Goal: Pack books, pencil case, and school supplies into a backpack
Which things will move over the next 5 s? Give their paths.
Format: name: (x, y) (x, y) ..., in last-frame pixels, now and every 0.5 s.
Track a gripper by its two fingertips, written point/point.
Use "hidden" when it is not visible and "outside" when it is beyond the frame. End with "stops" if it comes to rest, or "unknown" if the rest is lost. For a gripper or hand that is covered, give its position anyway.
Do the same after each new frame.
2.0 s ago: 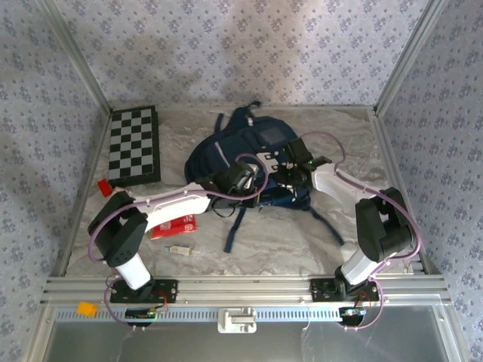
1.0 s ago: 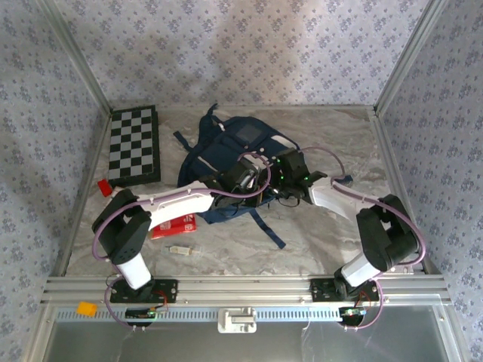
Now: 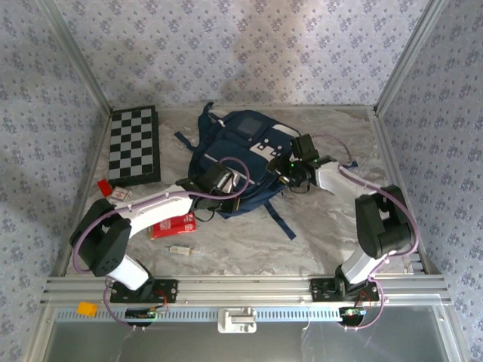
left gripper: (239, 208)/(240, 203) (239, 208)/(241, 203) (248, 207)/(250, 202) (256, 207)/(257, 201) (239, 207)/(240, 202) (232, 203)/(234, 196) (232, 197)/(234, 188) (230, 196)/(232, 187) (223, 195)/(224, 186) (216, 193)/(217, 186) (214, 193)/(214, 186)
right gripper: (281, 181)/(268, 167) (266, 203)/(254, 189) (272, 190)/(268, 184) (277, 181)/(274, 176) (277, 177)/(271, 170) (270, 181)/(257, 169) (257, 193)/(244, 177) (251, 197)/(240, 181) (246, 197)/(237, 185) (240, 197)/(233, 189) (238, 197)/(232, 190)

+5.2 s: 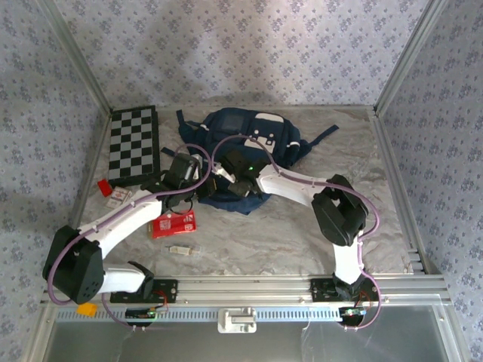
left gripper: (215, 193)/(215, 186) (223, 194)/(224, 186) (231, 194)/(233, 186) (239, 194)/(242, 187) (237, 190)/(239, 185) (224, 188)/(226, 182) (221, 188)/(222, 183) (234, 196)/(237, 188) (238, 192)/(240, 186) (232, 184)/(234, 179) (227, 181)/(228, 176)
right gripper: (239, 196)/(232, 189) (243, 184)/(238, 179) (248, 181)/(243, 175) (254, 177)/(249, 172) (256, 174)/(251, 169) (255, 174)/(248, 167) (257, 173)/(249, 167) (257, 173)/(249, 167) (256, 173)/(249, 166) (255, 172)/(248, 165) (254, 176)/(248, 167)

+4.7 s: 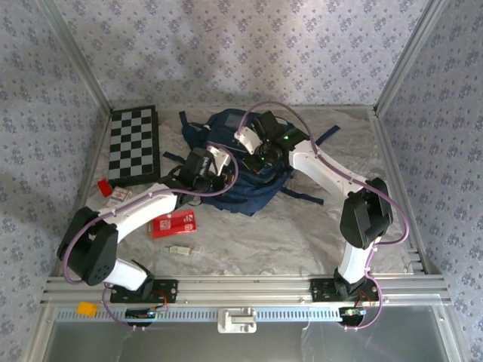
navy blue backpack: (244, 158) (245, 158) (246, 158) (247, 153) (248, 149) stops
left gripper: (229, 182)/(230, 176) (226, 181)/(227, 176) (224, 181)/(225, 176) (222, 183)/(223, 178) (231, 187)/(232, 182) (236, 186)/(237, 180) (238, 186)/(239, 180) (244, 185)/(245, 177) stops
right gripper: (255, 172)/(248, 165) (253, 179)/(249, 168) (253, 187)/(243, 173) (261, 179)/(254, 170) (261, 174)/(256, 167) (257, 173)/(252, 166) (260, 172)/(255, 165) (260, 163)/(256, 157) (261, 162)/(257, 155) (262, 162)/(258, 155) (264, 170)/(260, 160)

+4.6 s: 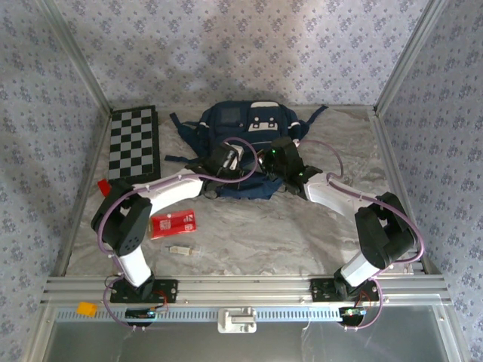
navy blue backpack: (247, 146) (251, 149) (255, 151) stops
left gripper: (240, 185)/(241, 178) (244, 186)/(245, 179) (248, 187)/(249, 180) (245, 187)/(246, 180) (232, 186)/(233, 177) (220, 185)/(220, 174) (206, 188)/(207, 177) (190, 196)/(193, 187) (174, 205)/(179, 197) (163, 217)/(172, 207) (163, 217)/(172, 207)
right gripper: (262, 162)/(258, 155) (265, 172)/(260, 161) (268, 181)/(263, 167) (268, 187)/(262, 171) (263, 188)/(257, 174) (258, 189)/(253, 176) (246, 193)/(242, 181) (225, 202)/(221, 190) (205, 211)/(200, 199) (191, 220)/(186, 208) (191, 222)/(188, 214)

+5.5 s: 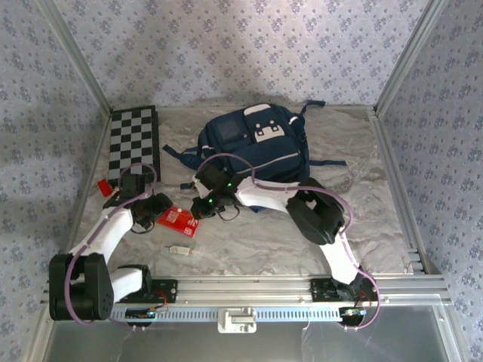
flat red packet: (177, 220) (228, 181) (283, 190) (304, 197) (300, 192) (284, 175) (265, 163) hidden hidden hidden hidden
left gripper: (164, 212)/(172, 203) (196, 188)/(196, 175) (243, 198)/(249, 188) (262, 193)/(269, 186) (262, 177)/(266, 172) (258, 159)/(262, 155) (256, 151)/(260, 147) (250, 158)/(261, 152) (221, 169)/(232, 159) (216, 172)/(227, 161) (220, 170)/(227, 161)
right gripper: (195, 218)/(192, 211) (247, 192)/(245, 186) (296, 203)/(295, 197) (314, 209)/(313, 204) (311, 204)/(310, 198) (295, 185)/(293, 180) (275, 171)/(273, 166) (277, 180)/(274, 172) (280, 199)/(282, 186) (281, 203)/(284, 190) (274, 201)/(275, 187)

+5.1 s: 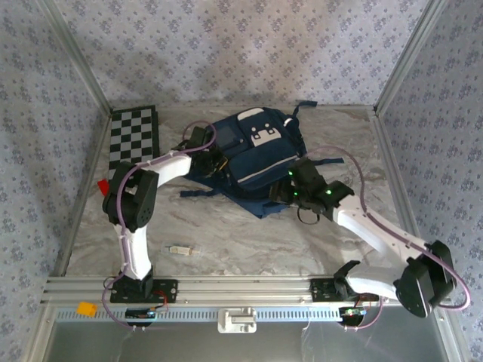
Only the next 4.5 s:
navy blue backpack: (254, 159) (256, 161) (257, 161) (257, 161) (257, 161) (258, 162) (253, 159) (257, 162) (261, 165) (262, 165)
left gripper: (220, 169)/(226, 161) (221, 167)/(227, 160) (221, 167)/(226, 161) (220, 167)/(226, 161) (219, 166)/(224, 159) (223, 166)/(229, 159) (217, 158)/(224, 151) (212, 170)/(222, 156) (213, 189)/(224, 173) (221, 193)/(229, 181)
right gripper: (272, 201)/(272, 186) (235, 192)/(234, 179) (225, 189)/(224, 179) (226, 189)/(224, 181) (226, 185)/(224, 179) (232, 195)/(230, 189) (256, 208)/(253, 204) (248, 211)/(245, 207) stops

